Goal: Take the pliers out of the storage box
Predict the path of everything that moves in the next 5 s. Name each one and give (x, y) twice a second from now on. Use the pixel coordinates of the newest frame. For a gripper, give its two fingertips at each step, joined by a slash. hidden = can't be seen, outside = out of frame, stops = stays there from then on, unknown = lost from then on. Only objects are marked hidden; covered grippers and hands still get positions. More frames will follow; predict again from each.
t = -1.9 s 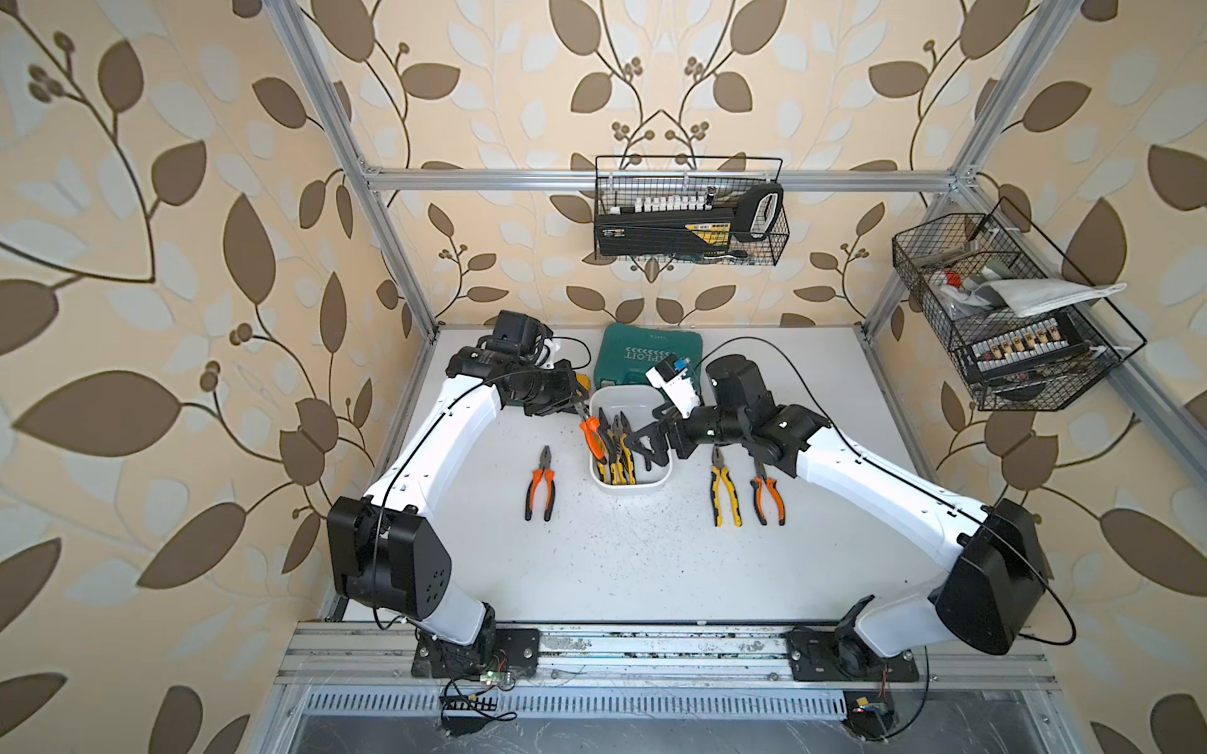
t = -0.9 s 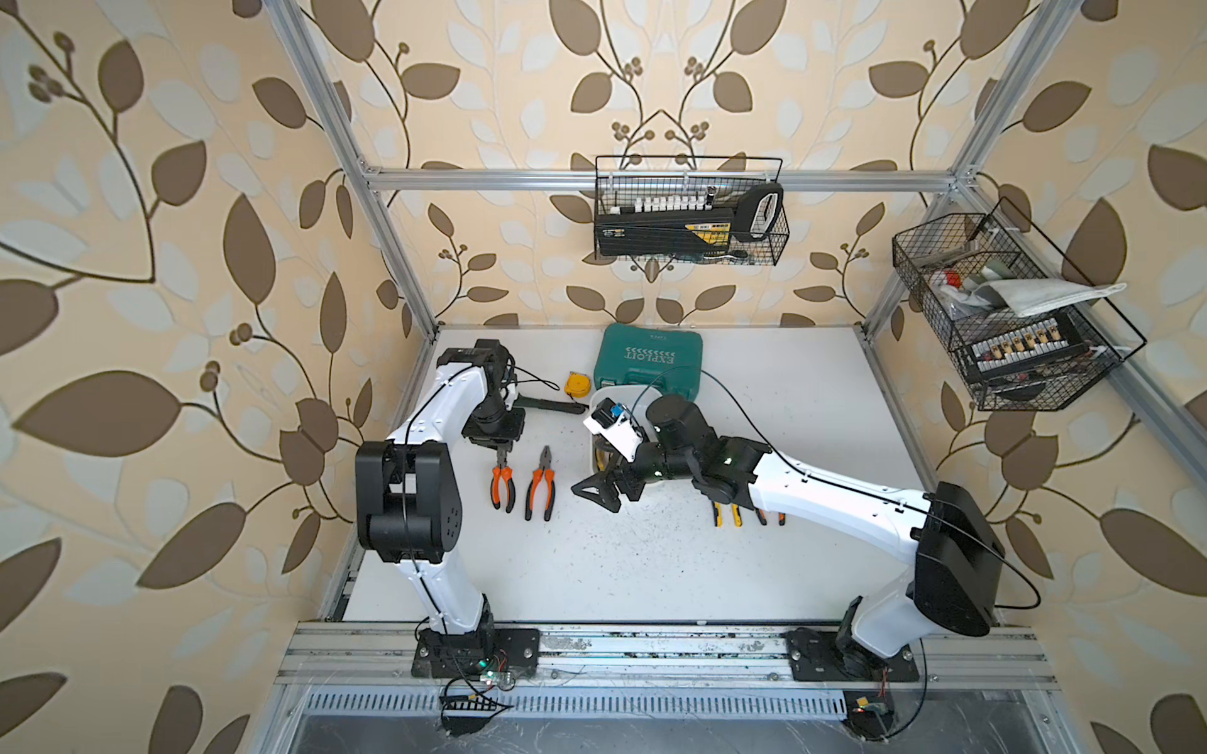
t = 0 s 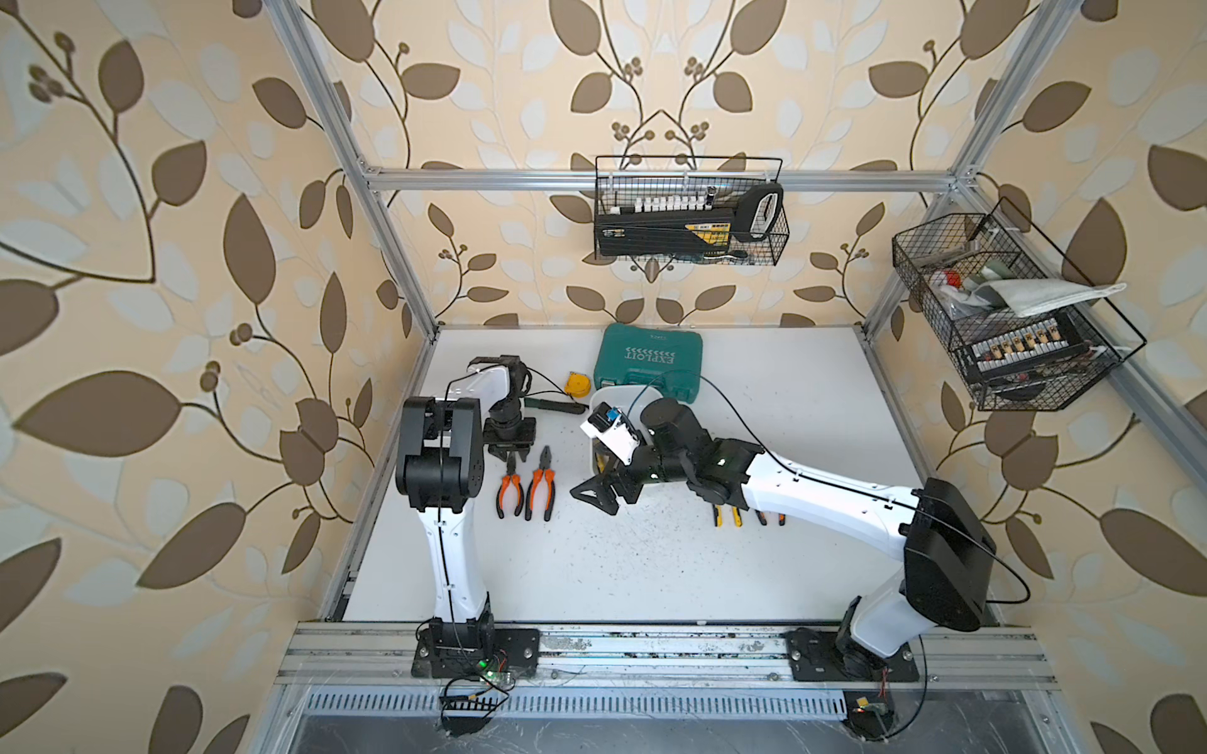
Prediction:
small black and yellow pliers: hidden hidden (619, 456) (619, 456) (619, 456) (619, 456) (620, 455) (628, 451) (632, 436) (660, 421) (699, 459)
robot's left gripper: (507, 460)/(525, 459) (495, 444)/(536, 441) (529, 437)/(575, 443) (546, 451)/(585, 477) (552, 453)/(588, 482) (551, 453)/(588, 483) (551, 453)/(588, 483) (551, 453)/(588, 483) (552, 453)/(589, 480) (568, 447)/(604, 474) (603, 447)/(635, 480)
robot's right gripper: (572, 493)/(595, 453) (592, 472)/(623, 441) (622, 430)/(658, 421) (608, 422)/(638, 416) (605, 426)/(632, 419) (601, 444)/(624, 434) (610, 454)/(623, 449) (624, 450)/(630, 448) (636, 442)/(641, 442) (668, 433)/(674, 431) (717, 471)/(722, 470)

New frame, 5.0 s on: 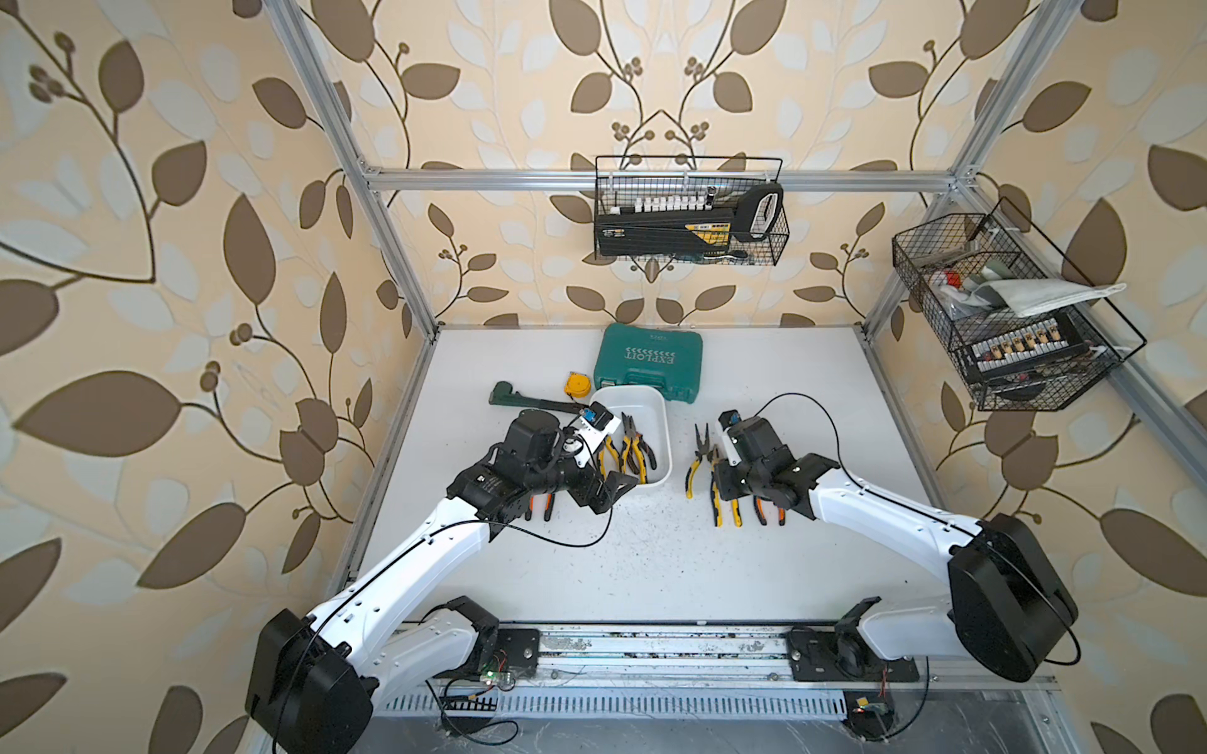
small black and yellow pliers: (702, 462) (685, 485) stops
robot's left gripper: (603, 447)/(635, 480) (601, 446)/(633, 479) (600, 445)/(633, 478) (584, 438)/(622, 467) (568, 459)/(604, 496) stops
robot's right gripper: (716, 475)/(722, 473) (698, 502)/(704, 500) (685, 496)/(708, 491) (676, 481)/(713, 475) (619, 433)/(653, 429) (616, 434)/(641, 431) (622, 435)/(635, 433) (622, 433)/(633, 431) (626, 422)/(636, 421) (626, 416)/(635, 415) (631, 403)/(640, 402)

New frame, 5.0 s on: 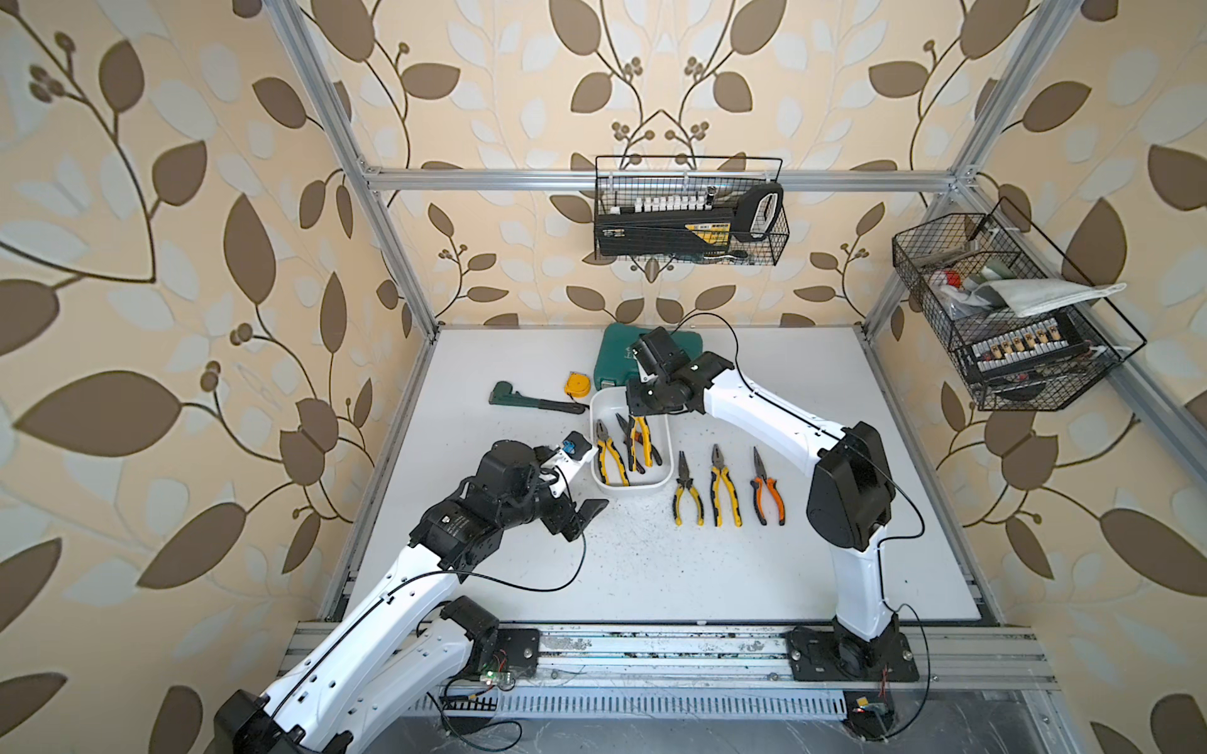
yellow long-nose pliers: (641, 435) (680, 420) (743, 428) (803, 461) (804, 479) (800, 483) (800, 483) (800, 483) hidden hidden hidden
robot's left gripper: (571, 463)/(606, 503) (586, 453)/(620, 489) (645, 446)/(674, 487) (707, 443)/(731, 488) (709, 444)/(732, 490) (696, 446)/(721, 492) (629, 448)/(665, 488) (557, 463)/(606, 485) (543, 472)/(594, 490) (543, 472)/(593, 490) (535, 470)/(586, 479)
robot's right gripper: (631, 403)/(640, 402) (657, 376)/(666, 376) (735, 393)/(745, 393) (799, 431)/(810, 430) (789, 452)/(799, 452) (781, 456)/(796, 456) (752, 424)/(779, 423) (642, 427)/(659, 421) (641, 445)/(653, 438) (645, 447)/(650, 444) (652, 446)/(657, 443)

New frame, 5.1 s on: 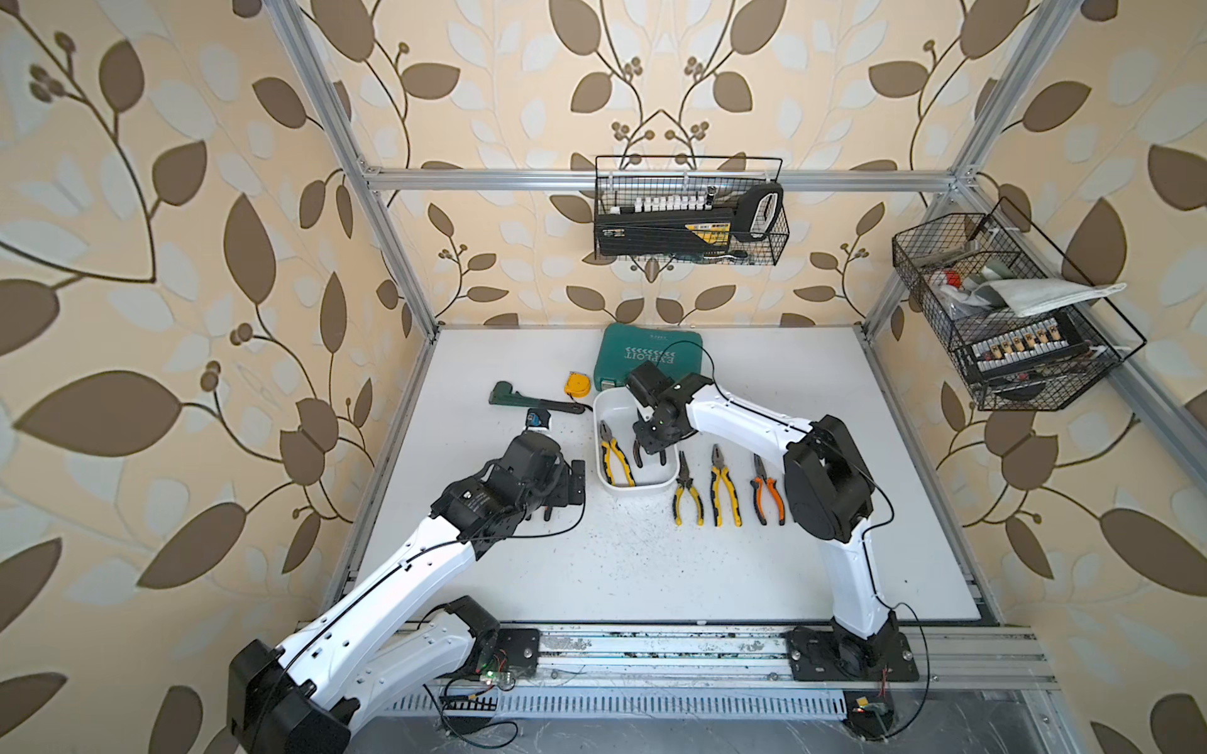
black and red pliers: (647, 435) (653, 420) (647, 422) (643, 422) (641, 422) (641, 420) (630, 434) (566, 460) (577, 471) (585, 480) (583, 480)
robot's left gripper: (530, 468)/(581, 470) (571, 430)/(612, 410) (614, 407)/(639, 388) (637, 402)/(649, 391) (638, 395)/(650, 384) (640, 392)/(643, 389) (626, 400)/(630, 398) (564, 423)/(569, 421) (583, 446)/(588, 444) (587, 453)/(591, 451) (583, 453)/(598, 446)
robot's right gripper: (653, 441)/(658, 439) (657, 425)/(663, 423) (651, 426)/(656, 424) (646, 423)/(651, 421) (644, 422)/(649, 420) (644, 423)/(649, 422) (635, 422)/(660, 413) (632, 439)/(668, 420) (630, 446)/(663, 423) (638, 481)/(664, 446) (638, 479)/(664, 443)

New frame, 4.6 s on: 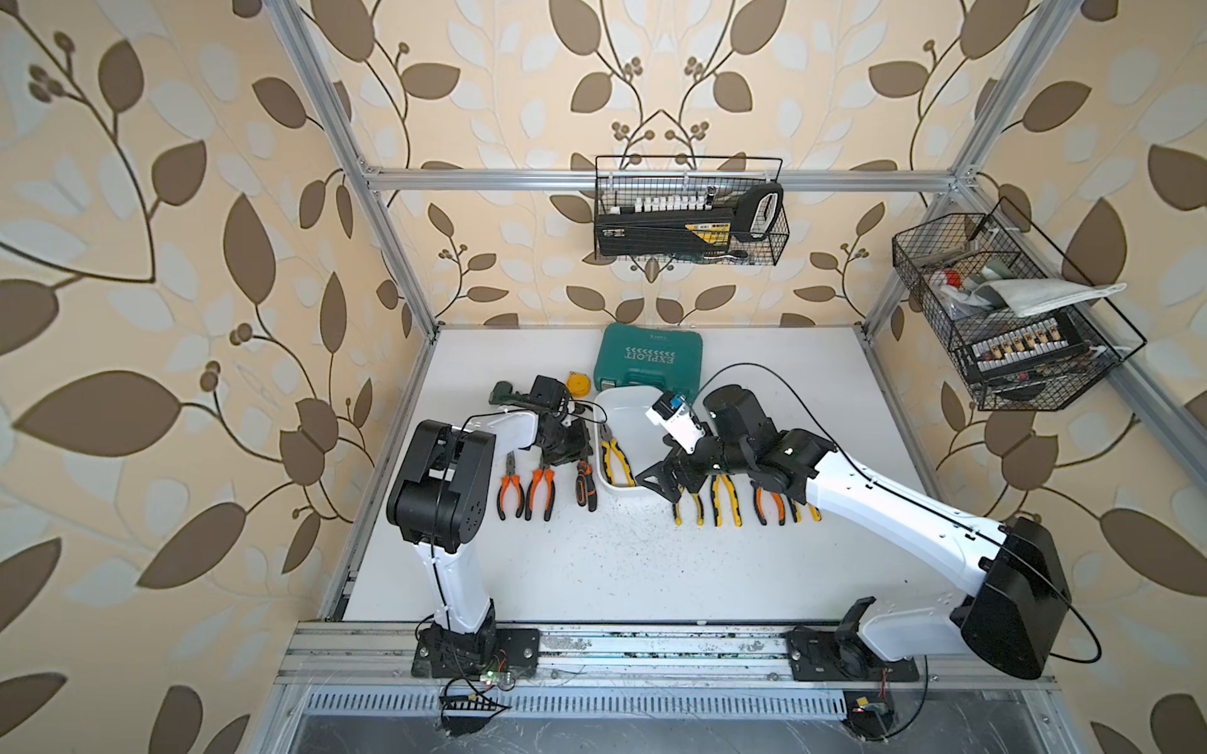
yellow combination pliers: (613, 454) (615, 454) (618, 454) (619, 454) (621, 454) (625, 454) (631, 454) stops
robot's left gripper: (587, 453)/(592, 452) (582, 453)/(598, 446) (552, 436)/(592, 425) (543, 436)/(585, 452) (547, 443)/(586, 468) (551, 444)/(588, 472) (553, 450)/(589, 479) stops
robot's right gripper: (637, 480)/(664, 444) (639, 477)/(666, 442) (632, 448)/(671, 430) (608, 442)/(646, 429) (605, 448)/(639, 438) (618, 449)/(643, 441) (608, 433)/(635, 425) (616, 432)/(629, 428) (617, 432)/(626, 429) (620, 424)/(629, 421) (615, 437)/(638, 430)

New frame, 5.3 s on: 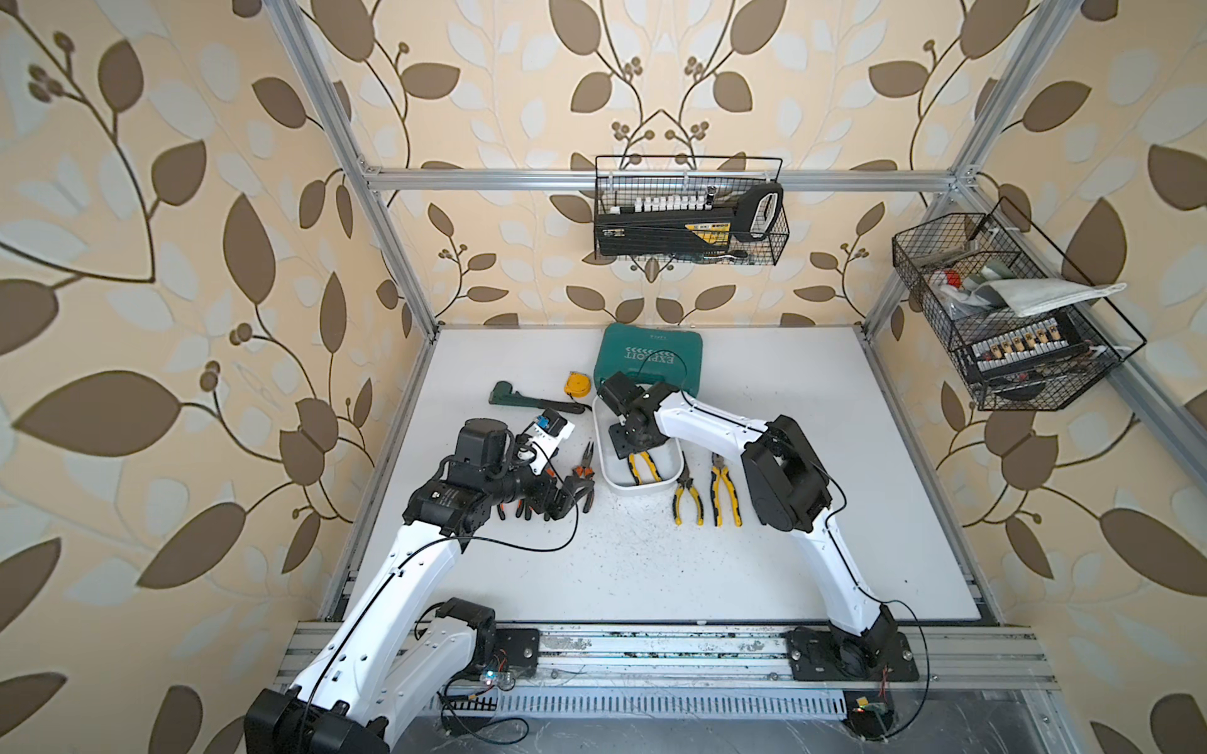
yellow combination pliers: (639, 452) (639, 452) (639, 442) (670, 439) (743, 461) (806, 475) (830, 473) (830, 482) stops
robot's left gripper: (558, 453)/(591, 484) (558, 453)/(591, 484) (565, 448)/(597, 482) (586, 441)/(618, 477) (647, 443)/(675, 484) (709, 440)/(730, 487) (711, 443)/(730, 492) (710, 445)/(729, 494) (707, 447)/(725, 497) (627, 429)/(660, 467) (507, 427)/(555, 438)
robot's right gripper: (621, 449)/(645, 441) (626, 447)/(639, 443) (621, 433)/(635, 429) (635, 406)/(650, 402) (730, 438)/(746, 435) (794, 446)/(810, 447) (814, 455)/(830, 455) (814, 468)/(830, 468) (803, 466)/(839, 466) (789, 416)/(839, 419) (783, 420)/(832, 424)

